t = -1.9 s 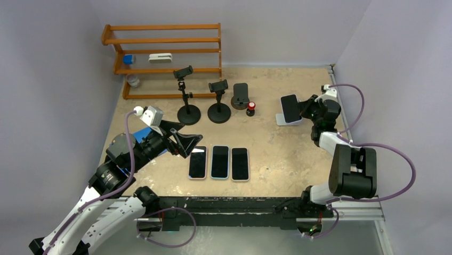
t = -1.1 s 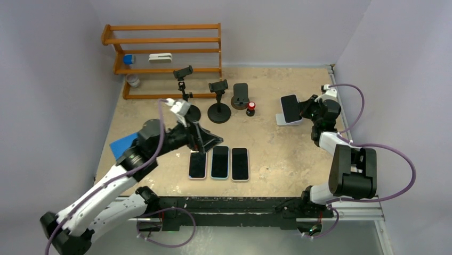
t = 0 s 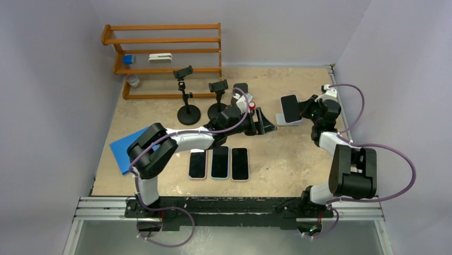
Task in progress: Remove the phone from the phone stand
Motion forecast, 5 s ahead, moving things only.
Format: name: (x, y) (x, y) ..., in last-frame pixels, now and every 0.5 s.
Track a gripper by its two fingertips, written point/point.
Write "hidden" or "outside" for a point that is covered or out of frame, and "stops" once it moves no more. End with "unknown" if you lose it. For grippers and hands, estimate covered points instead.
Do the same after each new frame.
black phone in a pale lavender case: (290, 108) (290, 108) (290, 108) (290, 108) (290, 108) (290, 108) (291, 108) (290, 110) (288, 115) (287, 117) (269, 115)
robot's left gripper: (264, 129)/(276, 128) (272, 128)/(283, 126) (280, 122)/(290, 118) (282, 125)/(291, 120) (286, 122)/(293, 118) (289, 121)/(294, 119) (291, 121)/(292, 120) (291, 121)/(292, 121) (285, 128)/(286, 128) (285, 132)/(286, 131) (265, 129)/(266, 130)
robot's right gripper: (299, 103)/(299, 103) (299, 103)/(299, 103) (299, 103)/(299, 103) (299, 103)/(299, 104) (299, 103)/(299, 104) (299, 104)/(299, 104) (299, 104)/(299, 104) (299, 104)/(300, 104) (292, 104)/(303, 107) (298, 100)/(312, 106) (298, 100)/(310, 107)

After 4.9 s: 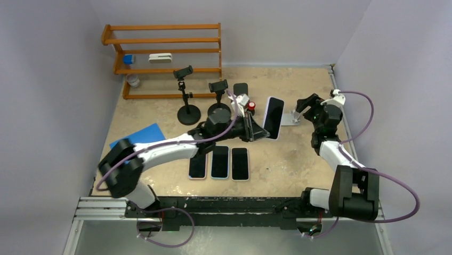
black phone in a pale lavender case: (273, 118) (242, 99) (238, 122) (237, 126) (234, 125) (233, 124) (232, 125) (232, 125) (232, 125) (233, 126) (235, 130)
silver folding phone stand: (289, 116) (289, 116) (287, 116) (286, 115) (280, 110) (272, 97) (265, 100) (268, 101) stops
robot's left gripper: (268, 133)/(269, 133) (235, 117)/(237, 118) (228, 125)/(229, 127) (227, 125)/(229, 127) (225, 124)/(227, 125) (224, 123)/(226, 125) (223, 124)/(225, 125) (223, 124)/(225, 125) (223, 124)/(225, 125) (224, 125)/(225, 126) (225, 130)/(227, 130)
robot's right gripper: (299, 100)/(311, 106) (293, 103)/(303, 108) (295, 106)/(300, 108) (295, 105)/(299, 107) (293, 104)/(296, 106) (285, 90)/(288, 91) (277, 92)/(279, 93) (280, 94)/(282, 94) (273, 91)/(288, 95) (281, 75)/(294, 83) (268, 114)/(272, 112)

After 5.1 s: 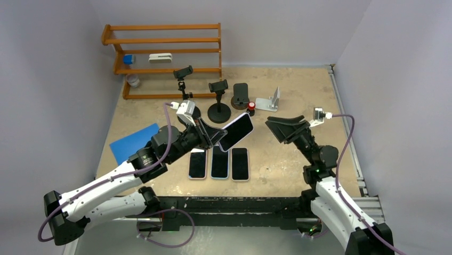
black phone in a pale lavender case: (235, 132) (239, 127) (246, 123) (251, 121) (253, 122) (254, 124) (255, 126) (254, 132) (251, 139) (249, 145) (250, 146)
robot's left gripper: (225, 130)/(226, 130) (226, 126)/(227, 126) (234, 122)/(235, 123) (237, 120)/(238, 121) (239, 120)/(240, 120) (235, 123)/(239, 126) (212, 118)/(225, 135) (215, 127)/(227, 149) (224, 146)/(226, 172) (234, 153)/(233, 176) (243, 159)/(243, 165)
robot's right gripper: (267, 120)/(268, 117) (269, 132)/(266, 125) (264, 133)/(260, 126) (260, 129)/(254, 124) (255, 122)/(253, 120) (255, 123)/(253, 122) (254, 123)/(254, 122) (252, 132)/(253, 130) (249, 138)/(250, 136) (247, 145)/(247, 143) (247, 147)/(247, 144)

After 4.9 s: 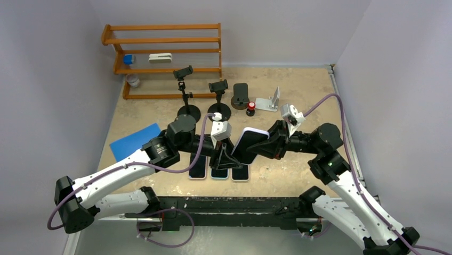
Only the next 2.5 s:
black phone in a pale lavender case: (249, 146) (251, 147) (252, 147) (253, 146) (257, 150) (261, 153)
robot's left gripper: (243, 159)/(243, 165) (245, 161)/(245, 162) (221, 134)/(233, 149) (206, 131)/(221, 145) (206, 134)/(219, 150) (208, 136)/(221, 153)
robot's right gripper: (247, 147)/(247, 144) (249, 150)/(248, 143) (246, 136)/(247, 135) (252, 143)/(253, 143) (257, 149)/(259, 149) (258, 149)/(267, 150)

